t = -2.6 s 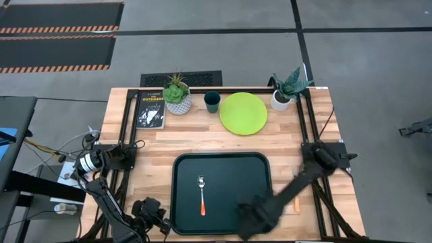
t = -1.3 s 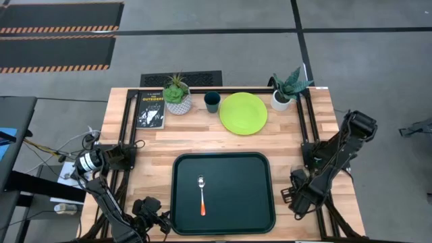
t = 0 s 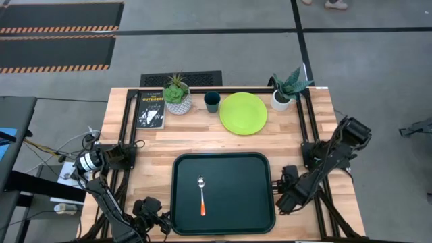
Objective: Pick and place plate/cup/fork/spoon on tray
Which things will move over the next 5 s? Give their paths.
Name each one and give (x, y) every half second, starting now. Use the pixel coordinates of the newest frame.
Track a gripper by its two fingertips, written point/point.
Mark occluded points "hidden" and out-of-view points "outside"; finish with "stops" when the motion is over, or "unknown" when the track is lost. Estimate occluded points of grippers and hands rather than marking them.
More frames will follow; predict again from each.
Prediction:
fork with peach handle: hidden hidden hidden (269, 187) (221, 201) (196, 203) (194, 201) (193, 199) stops
robot's left gripper: (163, 207)/(170, 212) (163, 207)/(170, 211) (163, 206)/(171, 211) (163, 206)/(171, 210) (164, 205)/(172, 210) (165, 204)/(173, 209) (166, 203)/(173, 209) (166, 203)/(174, 208) (167, 203)/(174, 208) (167, 202)/(174, 208) (169, 192)/(176, 197)
robot's right gripper: (282, 184)/(291, 183) (285, 187)/(287, 187) (287, 186)/(288, 186) (268, 183)/(270, 183) (217, 198)/(218, 197) (193, 200)/(195, 199) (190, 198)/(192, 197) (190, 195)/(192, 195) (190, 197)/(193, 196) (188, 197)/(193, 195) (201, 213)/(203, 210)

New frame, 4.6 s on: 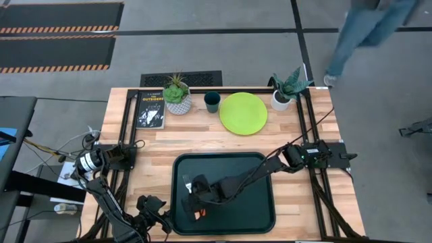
fork with peach handle: (192, 197) (192, 198) (192, 198) (192, 198) (192, 198) (192, 198) (192, 196) (191, 193) (197, 190) (201, 189) (201, 190)
robot's left gripper: (167, 202)/(174, 208) (172, 188)/(177, 191) (184, 170)/(184, 170) (182, 162)/(184, 165) (185, 167)/(187, 174) (186, 167)/(188, 175) (185, 171)/(187, 180) (185, 175)/(185, 178) (185, 174)/(185, 174) (185, 172)/(185, 172) (179, 171)/(183, 177)
robot's right gripper: (187, 199)/(193, 196) (204, 217)/(206, 215) (230, 228)/(231, 225) (242, 234)/(243, 230) (241, 232)/(242, 228) (240, 231)/(242, 228) stops

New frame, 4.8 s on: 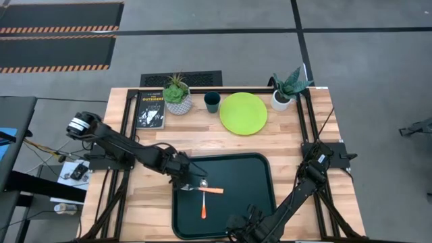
fork with peach handle: (202, 190) (201, 190) (201, 190) (201, 190) (201, 190) (201, 190) (202, 190) (200, 195) (191, 200) (192, 199) (193, 198)
robot's left gripper: (182, 170)/(183, 171) (180, 178)/(183, 187) (190, 176)/(190, 187) (194, 181)/(193, 191) (196, 183)/(195, 191) (197, 186)/(196, 191) (197, 188)/(197, 189) (193, 192)/(193, 192) (190, 191)/(189, 191) (191, 191)/(191, 191) (193, 188)/(193, 188)

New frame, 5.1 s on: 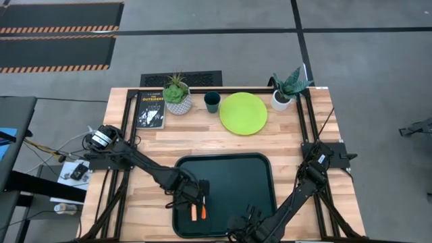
robot's left gripper: (194, 189)/(194, 189) (195, 186)/(195, 186) (195, 188)/(194, 188) (196, 188)/(193, 188) (200, 184)/(196, 189) (179, 167)/(180, 174) (148, 141)/(149, 146) (156, 146)/(158, 149) (157, 149)/(160, 152) stops
robot's right gripper: (237, 228)/(239, 225) (237, 229)/(238, 225) (237, 228)/(238, 225) (236, 228)/(238, 224) (238, 230)/(240, 226) (252, 183)/(254, 179) (282, 127)/(288, 124) (273, 123)/(281, 125) (261, 124)/(269, 127) (253, 127)/(260, 129) (256, 127)/(258, 128)

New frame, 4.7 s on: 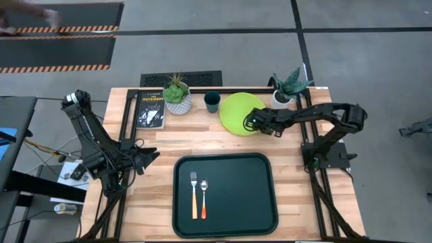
lime green plate: (243, 113) (234, 119) (237, 124) (242, 130) (238, 150) (243, 184) (240, 197) (239, 202) stops
dark teal cup: (212, 102) (202, 101) stops
robot's right gripper: (255, 127)/(261, 130) (256, 128)/(257, 128) (260, 127)/(261, 127) (261, 127)/(261, 127) (260, 136)/(260, 136) (265, 175)/(265, 175) (263, 189)/(263, 189) stops

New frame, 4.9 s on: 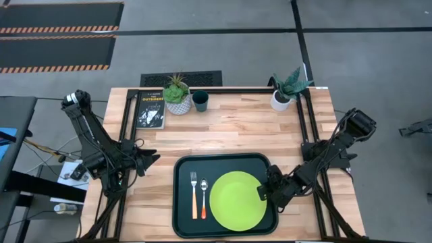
dark teal cup: (200, 101) (200, 101) (200, 101) (200, 101) (200, 101) (200, 101) (202, 101) (203, 101) (205, 102) (210, 106) (217, 111)
robot's right gripper: (261, 190)/(263, 189) (260, 189)/(263, 188) (257, 178)/(259, 177) (231, 144)/(232, 142) (212, 112)/(221, 108) (201, 96)/(210, 94) (197, 95)/(207, 93) (204, 96)/(214, 94) (206, 98)/(215, 96) (210, 104)/(215, 102) (223, 112)/(223, 111)

